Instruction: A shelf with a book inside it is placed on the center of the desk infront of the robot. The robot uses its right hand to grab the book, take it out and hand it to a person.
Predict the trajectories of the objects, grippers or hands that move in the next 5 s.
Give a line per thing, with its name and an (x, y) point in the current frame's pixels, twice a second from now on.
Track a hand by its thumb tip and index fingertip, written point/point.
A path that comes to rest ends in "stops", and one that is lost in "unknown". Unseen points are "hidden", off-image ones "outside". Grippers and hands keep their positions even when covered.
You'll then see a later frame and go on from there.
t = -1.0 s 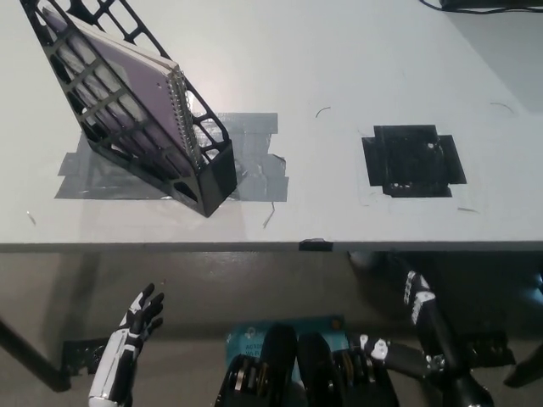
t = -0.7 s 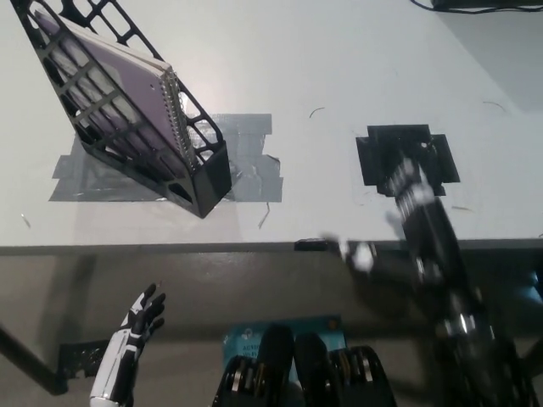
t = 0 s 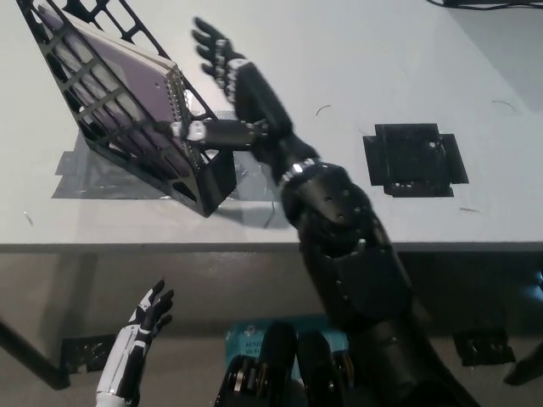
purple spiral notebook: (132, 103) (132, 103) (129, 103) (127, 104) (125, 105) (126, 101) (134, 78) (151, 47) (223, 14) (313, 7) (356, 26)
left robot hand: (150, 307)/(163, 281) (153, 307)/(165, 281) (155, 300)/(168, 274) (156, 299)/(171, 273) (157, 295)/(172, 269) (159, 288)/(173, 261) stops
right robot hand: (155, 127)/(195, 19) (126, 145)/(155, 39) (108, 140)/(138, 39) (104, 142)/(142, 65) (103, 144)/(143, 73) (109, 134)/(156, 69) (121, 96)/(175, 43) (153, 22)/(218, 8) (262, 0)/(302, 0) (374, 10)/(382, 12) (407, 36)/(403, 41)

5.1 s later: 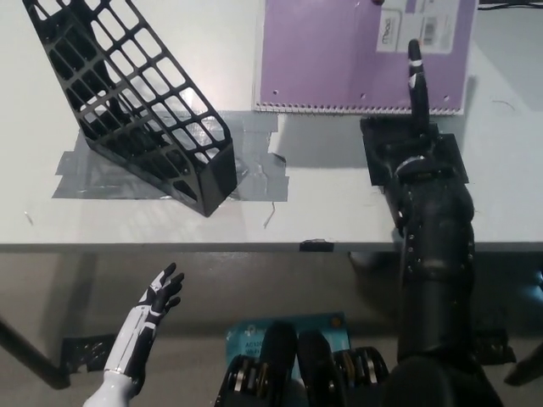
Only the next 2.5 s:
purple spiral notebook: (365, 30) (380, 5) hidden hidden hidden hidden
left robot hand: (161, 290)/(175, 264) (160, 289)/(174, 263) (160, 289)/(175, 263) (160, 293)/(174, 266) (158, 307)/(171, 282) (158, 306)/(171, 280)
right robot hand: (414, 41)/(407, 47) (411, 77)/(403, 90) (419, 83)/(431, 58) (443, 199)/(467, 100) (379, 334)/(421, 248) (363, 358)/(395, 266)

